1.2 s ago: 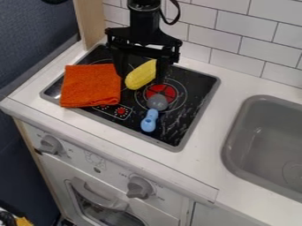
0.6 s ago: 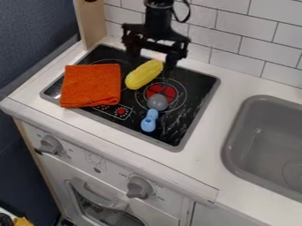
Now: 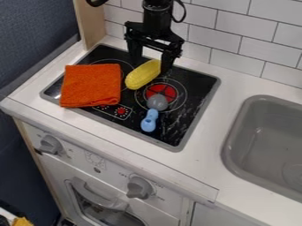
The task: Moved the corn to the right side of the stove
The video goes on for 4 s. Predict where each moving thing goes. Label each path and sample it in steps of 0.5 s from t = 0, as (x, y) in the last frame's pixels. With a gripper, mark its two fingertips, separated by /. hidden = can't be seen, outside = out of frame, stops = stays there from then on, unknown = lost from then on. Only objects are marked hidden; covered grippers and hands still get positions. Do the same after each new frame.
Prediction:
yellow toy corn: (144, 74) (144, 74) (144, 75) (145, 65) (172, 64) (190, 94) (200, 118) (206, 130) (209, 134)
black robot gripper: (134, 63)/(164, 74) (132, 72)/(159, 83) (133, 75)/(156, 84) (135, 67)/(157, 74) (159, 66)/(185, 73) (176, 96)/(205, 102) (186, 121)/(215, 127) (191, 133)/(221, 139) (190, 137)/(223, 144)

